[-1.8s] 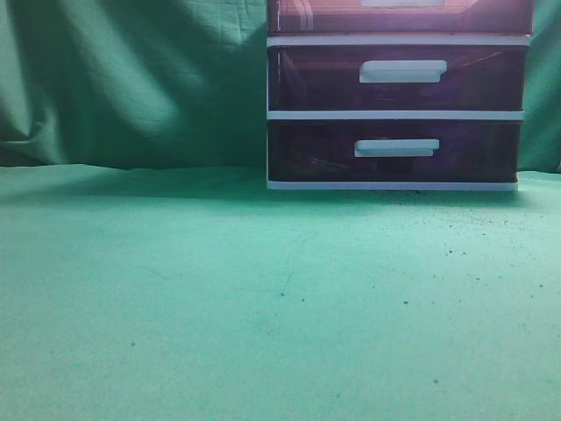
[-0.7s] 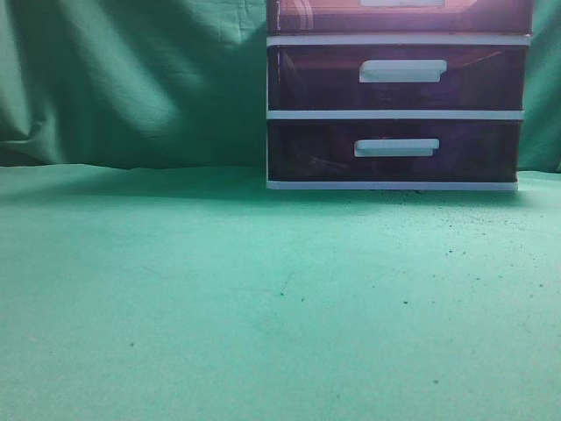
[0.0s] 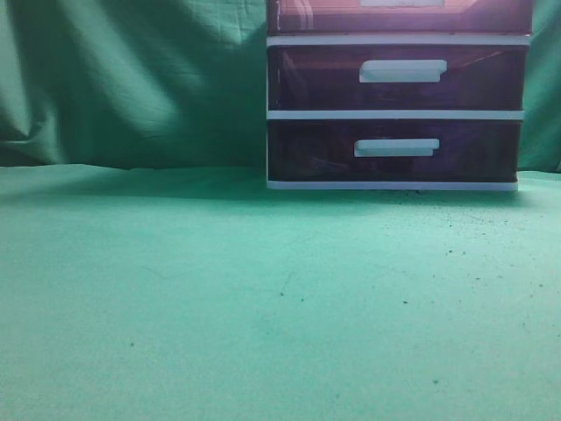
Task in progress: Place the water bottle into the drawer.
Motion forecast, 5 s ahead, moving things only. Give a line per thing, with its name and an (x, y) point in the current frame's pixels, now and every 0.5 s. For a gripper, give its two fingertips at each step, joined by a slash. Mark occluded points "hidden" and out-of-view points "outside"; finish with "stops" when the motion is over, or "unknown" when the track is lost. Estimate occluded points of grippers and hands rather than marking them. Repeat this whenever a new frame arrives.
clear plastic water bottle: hidden hidden hidden hidden hidden (3, 107) (46, 6) hidden hidden hidden hidden

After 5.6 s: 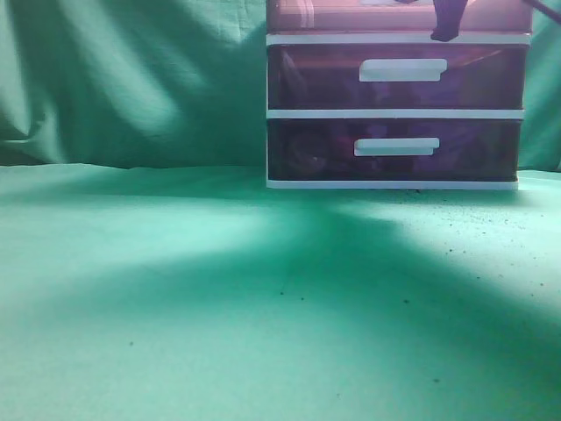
clear plastic water bottle: hidden hidden hidden hidden hidden hidden hidden (303, 6) (331, 7) (374, 8) (380, 10)
right gripper: (441, 39)/(405, 1) (480, 12)/(454, 0) outside (534, 1)/(500, 0) (532, 2)/(498, 0) (525, 13)/(491, 0) (518, 17)/(485, 0) (513, 17)/(481, 0) (509, 15)/(476, 0) (503, 12)/(472, 0) (497, 6)/(465, 0)

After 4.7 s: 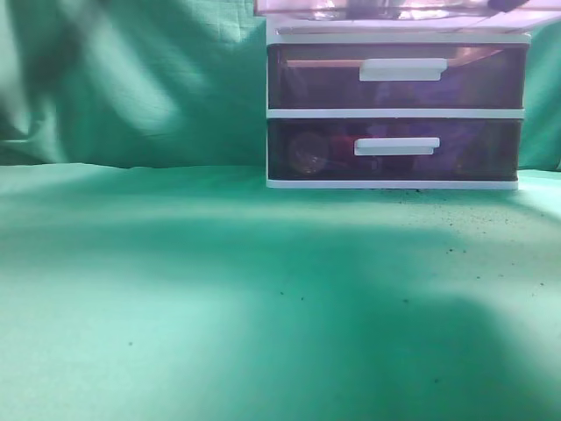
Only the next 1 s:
clear plastic water bottle: (390, 8) (377, 11) (366, 15)
right gripper: (501, 11)/(470, 0) (485, 12)/(452, 0) (451, 28)/(415, 0)

